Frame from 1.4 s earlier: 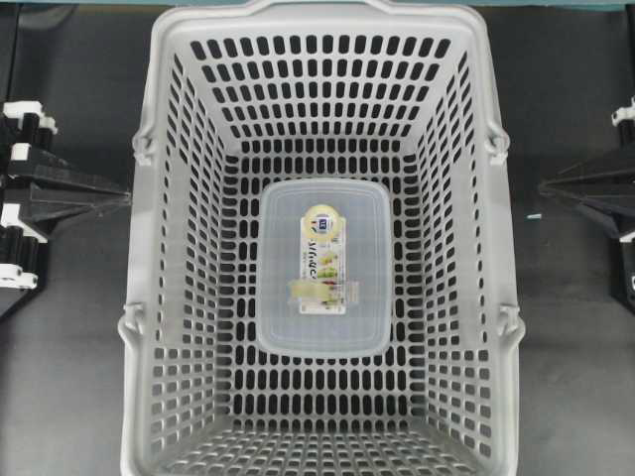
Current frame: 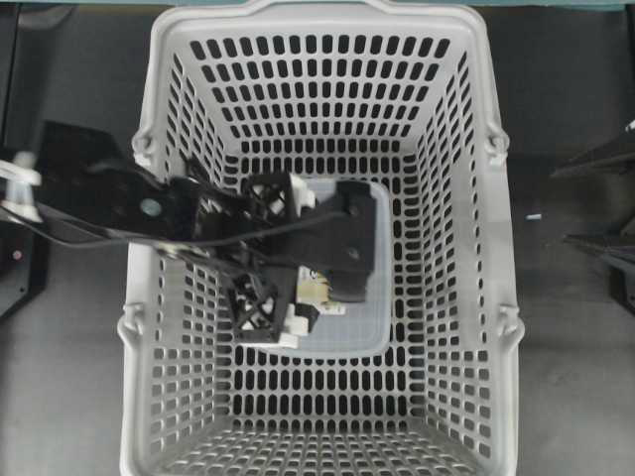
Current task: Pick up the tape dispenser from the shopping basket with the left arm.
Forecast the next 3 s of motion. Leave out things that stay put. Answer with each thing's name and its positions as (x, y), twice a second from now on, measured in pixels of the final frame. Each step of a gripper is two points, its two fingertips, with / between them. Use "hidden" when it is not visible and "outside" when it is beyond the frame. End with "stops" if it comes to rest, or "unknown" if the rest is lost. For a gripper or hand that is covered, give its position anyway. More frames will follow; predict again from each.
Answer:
clear tape dispenser with yellowish tape: (323, 291) (324, 290) (334, 281) (331, 251) (329, 262) (328, 266) (328, 268)
left gripper: (313, 242)/(305, 297) (315, 276)/(312, 299) (324, 268)/(318, 284) (317, 238)/(312, 257) (317, 250)/(312, 267) (317, 254)/(312, 271) (317, 256)/(311, 273)
right gripper: (550, 176)/(562, 239) (558, 174)/(571, 237) (560, 175)/(573, 238) (564, 172)/(577, 236) stops

